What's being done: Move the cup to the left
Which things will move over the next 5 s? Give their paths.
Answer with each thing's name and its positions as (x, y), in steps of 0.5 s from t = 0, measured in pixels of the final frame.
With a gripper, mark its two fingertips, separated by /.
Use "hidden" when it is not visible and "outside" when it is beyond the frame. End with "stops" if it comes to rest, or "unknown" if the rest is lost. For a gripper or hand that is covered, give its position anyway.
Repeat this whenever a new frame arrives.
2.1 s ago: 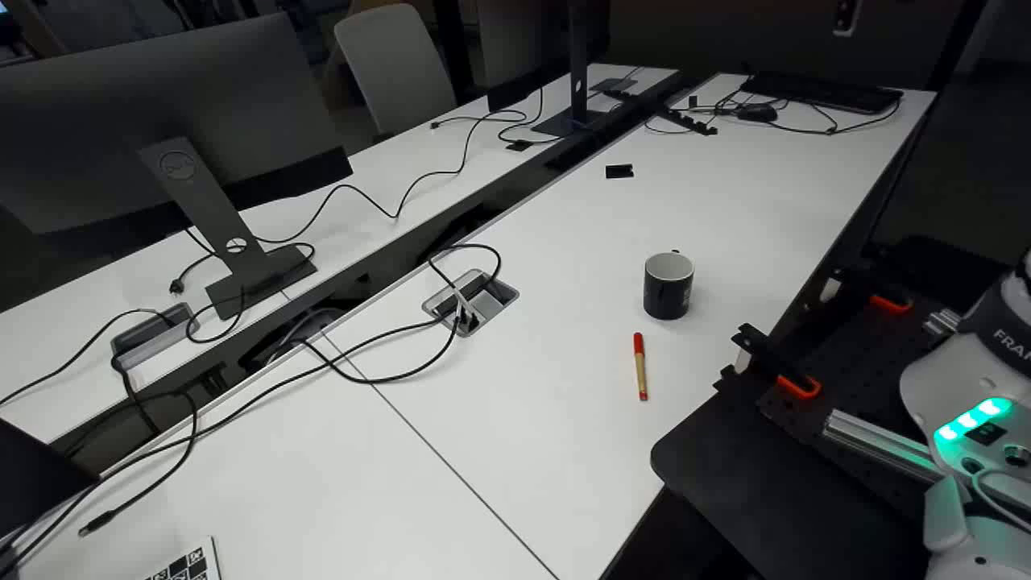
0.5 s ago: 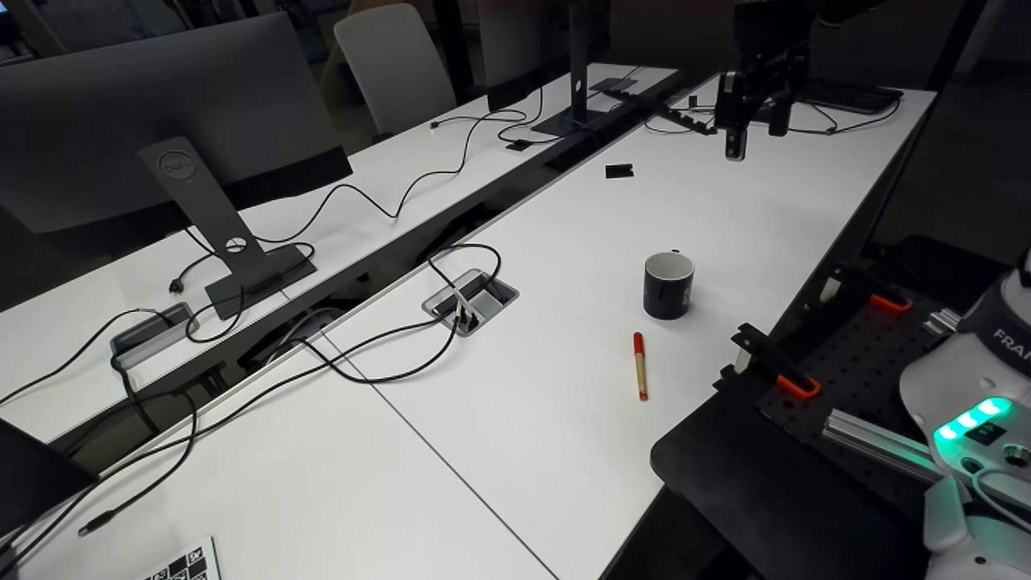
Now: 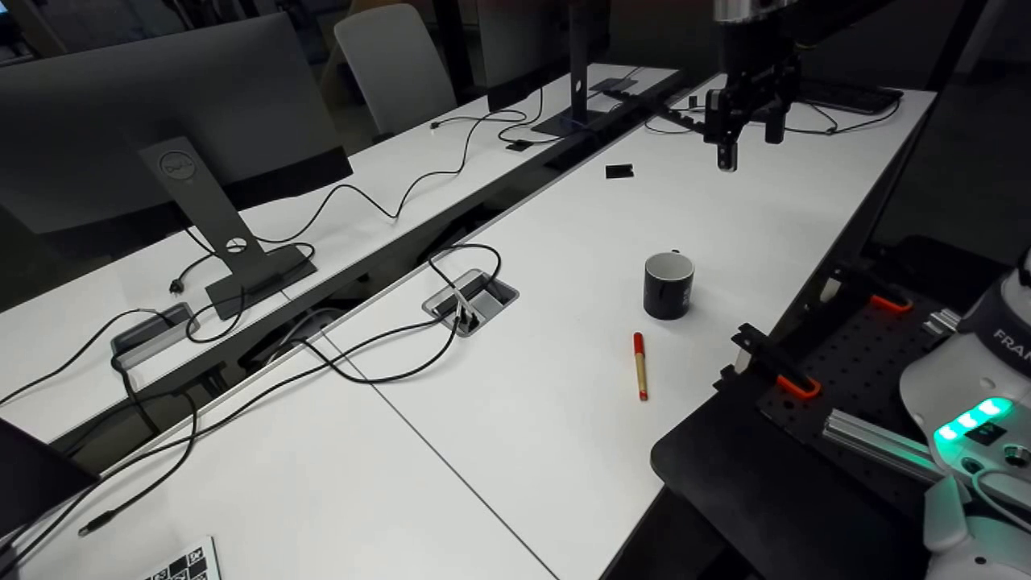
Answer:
gripper: (771, 142)/(729, 168) (763, 161)/(722, 189) (753, 203)/(710, 232) (748, 211)/(700, 238) (736, 206)/(689, 231) (701, 237)/(654, 248) (695, 248)/(650, 255) (703, 249)/(659, 257) (710, 257)/(667, 266) (706, 266)/(669, 274) (692, 272)/(680, 275)

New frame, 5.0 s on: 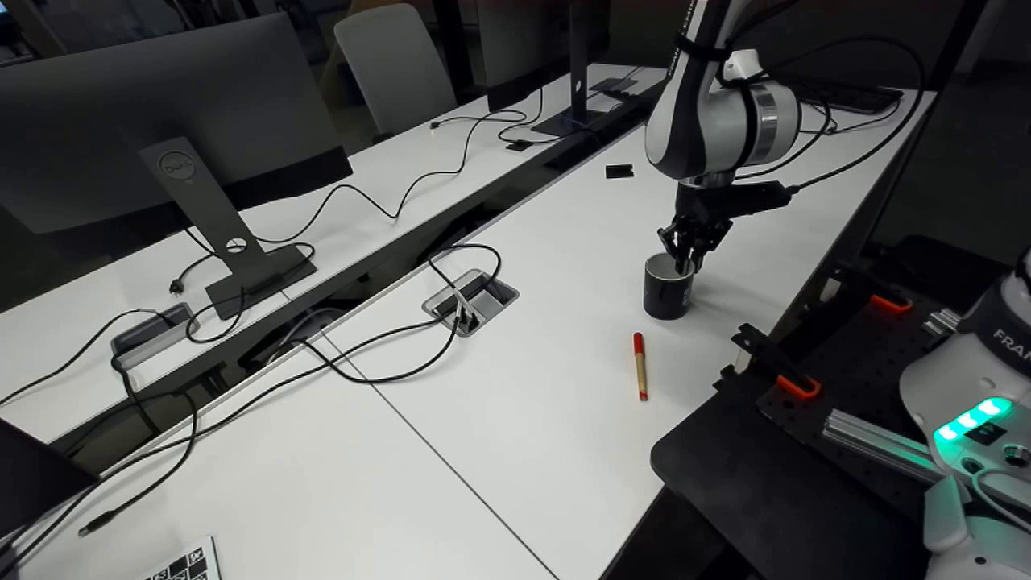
black mug: (669, 285) (663, 284) (654, 285) (618, 280) (569, 277) (527, 283) (528, 299) (530, 314) (525, 321) (521, 329) (519, 334)
gripper: (692, 272)/(680, 275) (686, 272)/(682, 273) (673, 273)/(669, 274) (637, 266)/(633, 268) (589, 262)/(586, 263) (541, 264)/(538, 266) (541, 285)/(539, 286) (548, 301)/(546, 302) (544, 313)/(542, 314) (533, 319)/(531, 320) (532, 321)/(530, 321)

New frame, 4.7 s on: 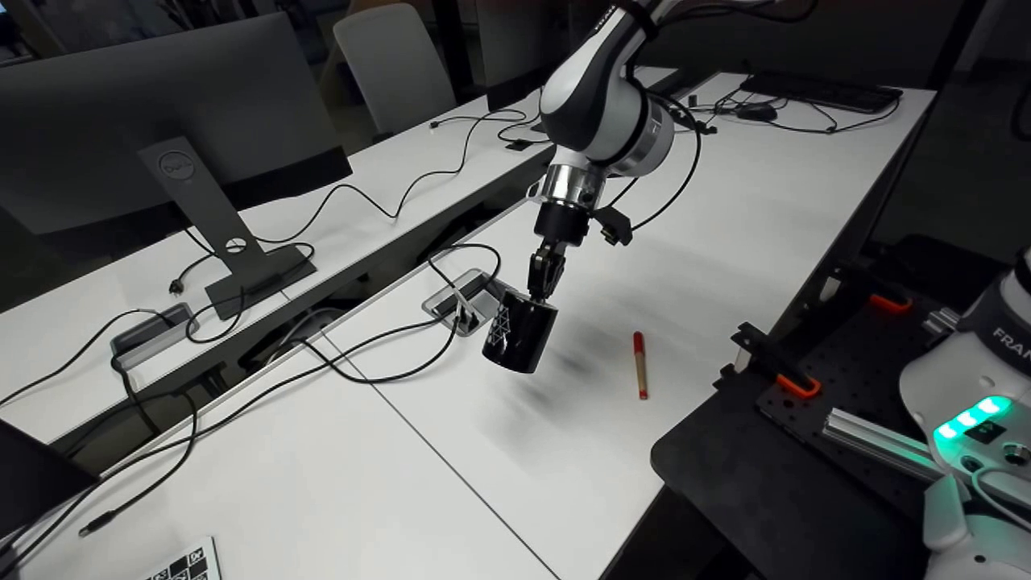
black mug: (519, 332) (520, 336) (520, 340) (520, 344) (519, 349) (519, 353) (523, 355) (526, 355) stops
gripper: (532, 320)/(531, 320) (533, 324)/(531, 324) (536, 331)/(534, 331) (534, 337)/(532, 337) (534, 342)/(532, 342) (536, 347)/(534, 347) (539, 350)/(538, 350) stops

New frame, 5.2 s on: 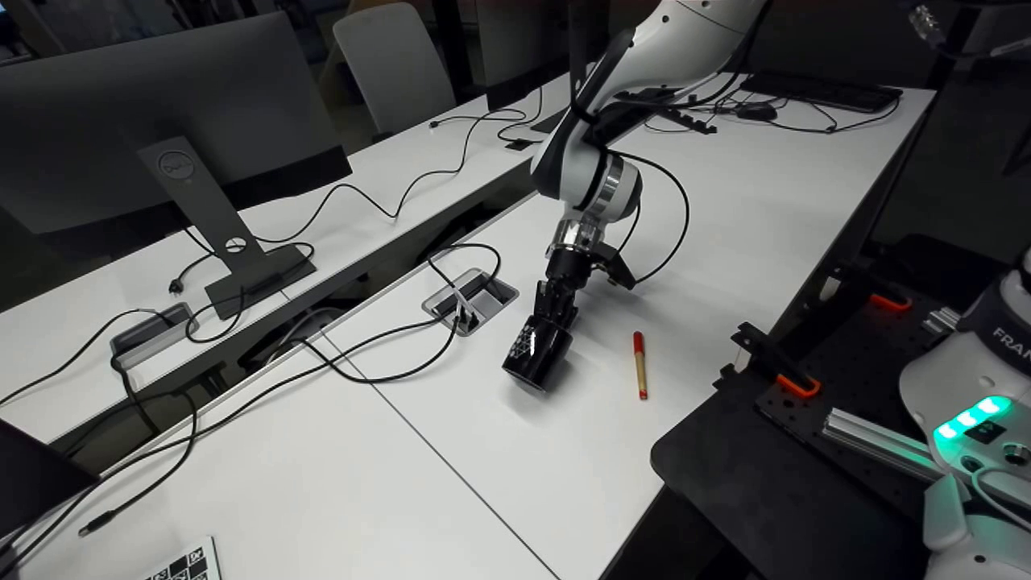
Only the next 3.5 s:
black mug: (536, 353) (525, 370) (525, 383) stops
gripper: (549, 353)/(541, 348) (556, 349)/(537, 335) (556, 343)/(534, 328) (547, 314)/(527, 298) (546, 279)/(526, 270) (560, 241)/(539, 247) (595, 211)/(569, 227) (630, 204)/(597, 222)

